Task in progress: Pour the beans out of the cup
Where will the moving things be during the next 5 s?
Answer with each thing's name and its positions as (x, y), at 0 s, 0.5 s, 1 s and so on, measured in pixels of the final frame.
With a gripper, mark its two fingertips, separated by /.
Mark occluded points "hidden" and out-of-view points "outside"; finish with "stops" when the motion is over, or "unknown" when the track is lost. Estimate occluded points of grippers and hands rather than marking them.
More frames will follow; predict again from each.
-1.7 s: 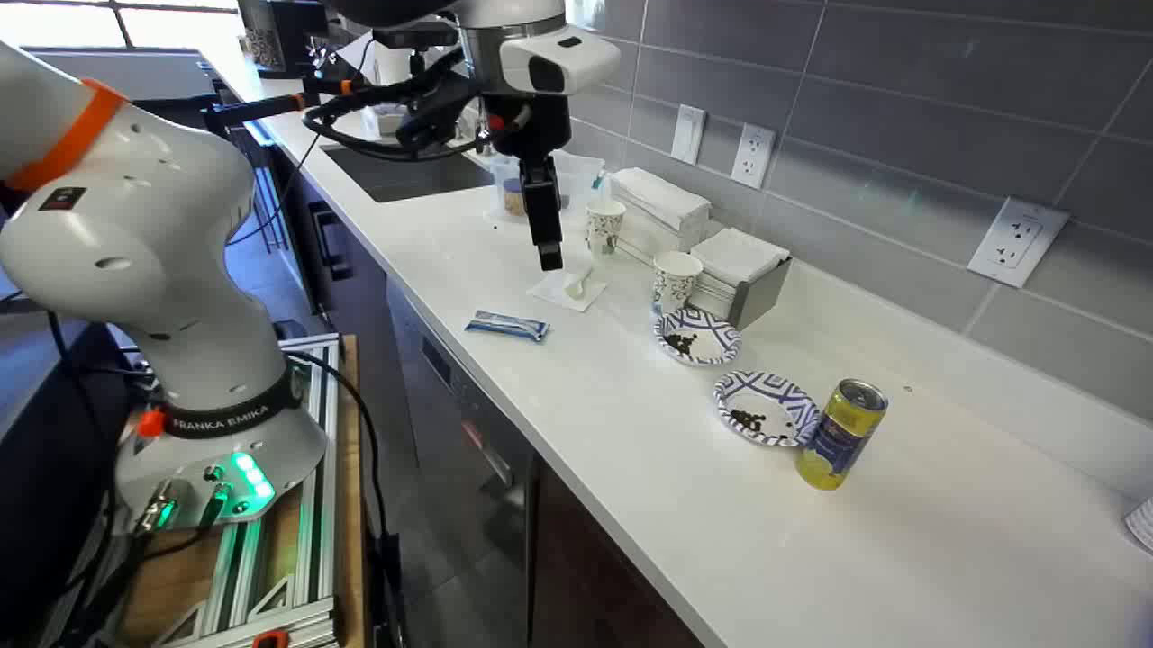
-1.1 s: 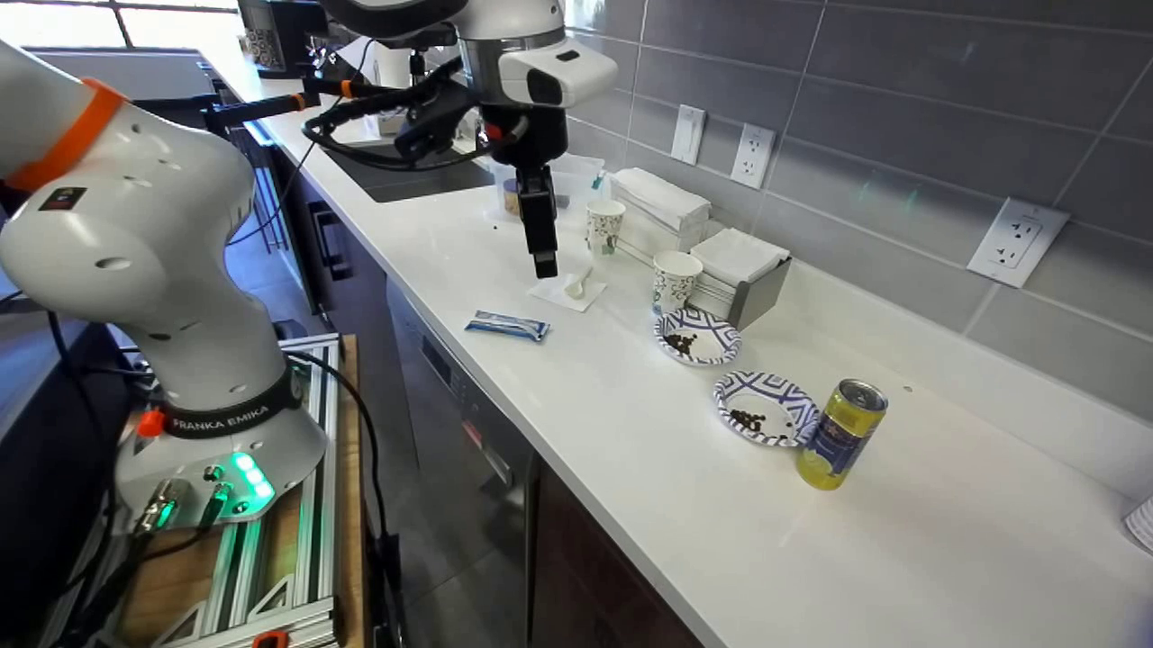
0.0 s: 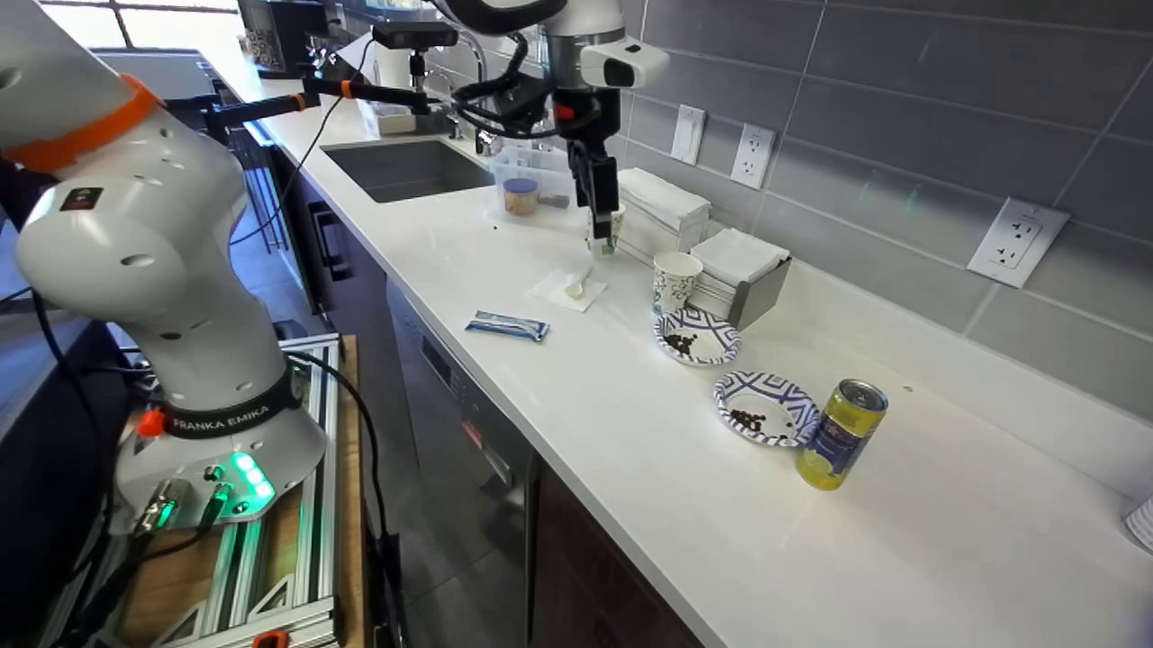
patterned paper cup: (674, 283) (674, 283) (674, 283) (674, 283) (674, 283) (674, 283) (673, 282) (670, 279) (672, 280) (673, 275) (670, 258)
gripper: (604, 237)/(587, 208) (656, 231)/(636, 206) (667, 232)/(647, 207) (670, 245)/(653, 220) (673, 245)/(656, 220) (667, 259)/(651, 234) (676, 264)/(662, 244) (672, 256)/(668, 250) (671, 260)/(668, 256) (671, 255)/(670, 254) (663, 236)/(663, 235)

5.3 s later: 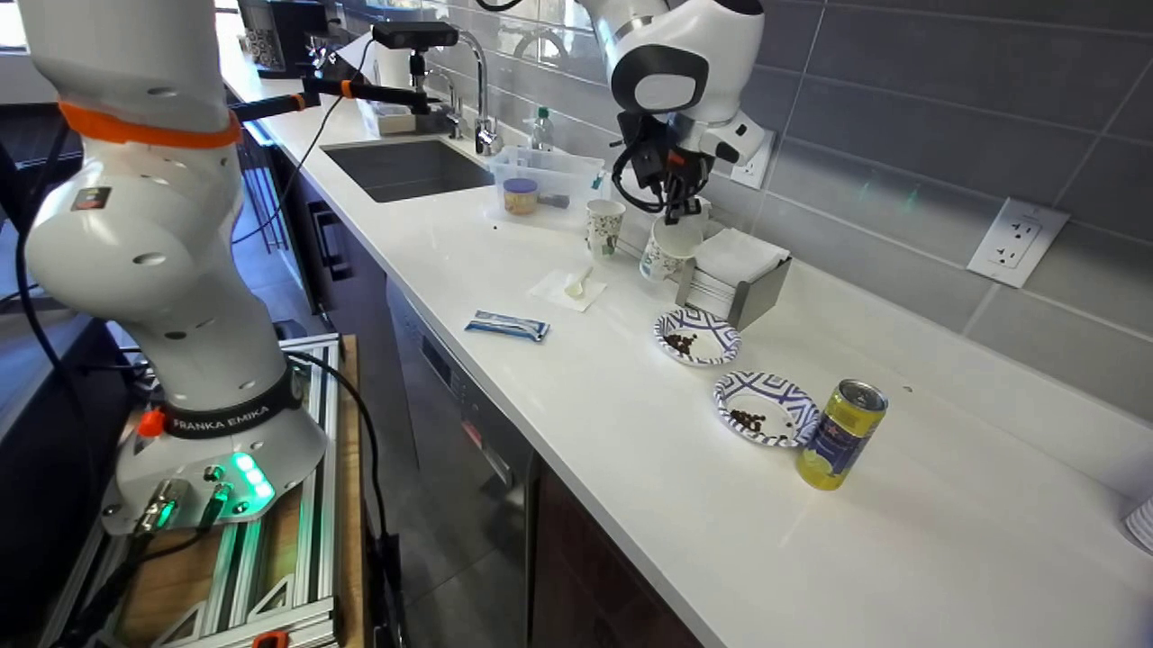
patterned paper cup: (668, 247) (653, 247) (652, 247) (670, 239) (677, 234) (680, 230) (682, 226) (685, 221) (689, 213) (692, 207) (691, 202)
gripper: (670, 224)/(670, 223) (663, 222)/(662, 221) (667, 226)/(667, 224) (689, 224)/(689, 222) (695, 220)/(695, 218) (699, 224)/(699, 222) (701, 221)/(701, 219) (702, 219)/(703, 217) (707, 212)/(707, 210) (710, 206)/(711, 204) (712, 202)/(712, 200)

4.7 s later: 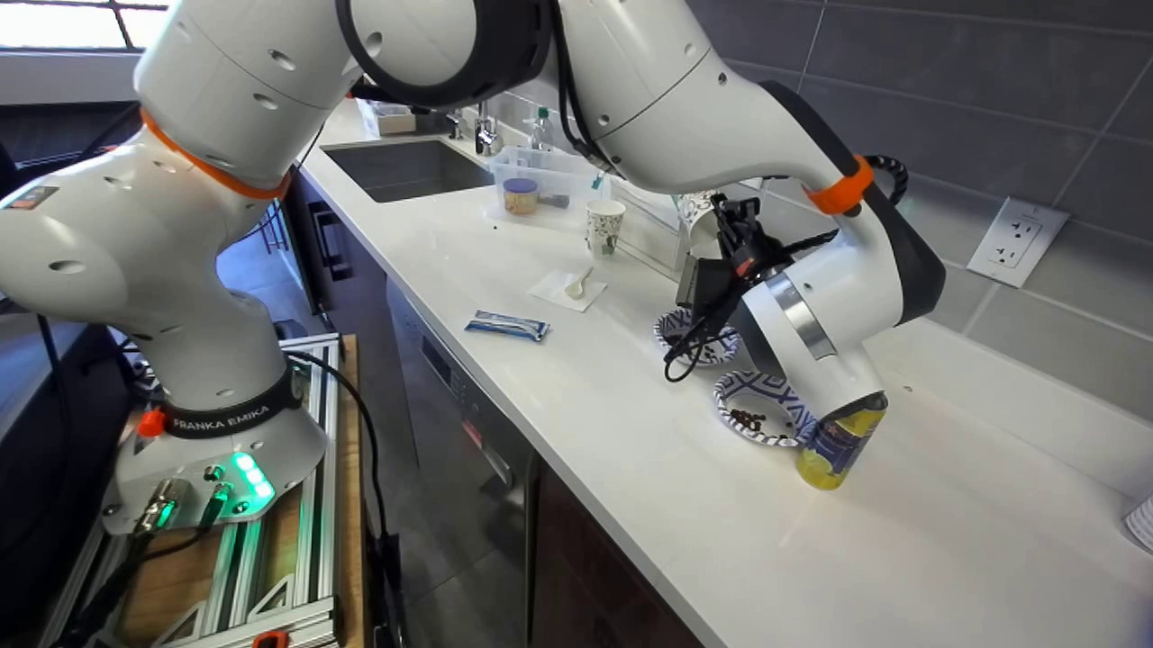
patterned paper cup: (694, 205) (689, 201) (679, 192) (660, 178) (650, 198) (658, 238) (660, 264) (656, 259) (648, 251) (642, 243) (635, 233)
gripper: (712, 203)/(712, 201) (712, 204)/(713, 202) (694, 178)/(694, 176) (666, 158)/(665, 156) (657, 186)/(657, 185) (653, 212)/(652, 211) (653, 245)/(651, 244) (641, 238)/(639, 238) (633, 230)/(631, 231) (635, 213)/(633, 213) (623, 214)/(621, 214)

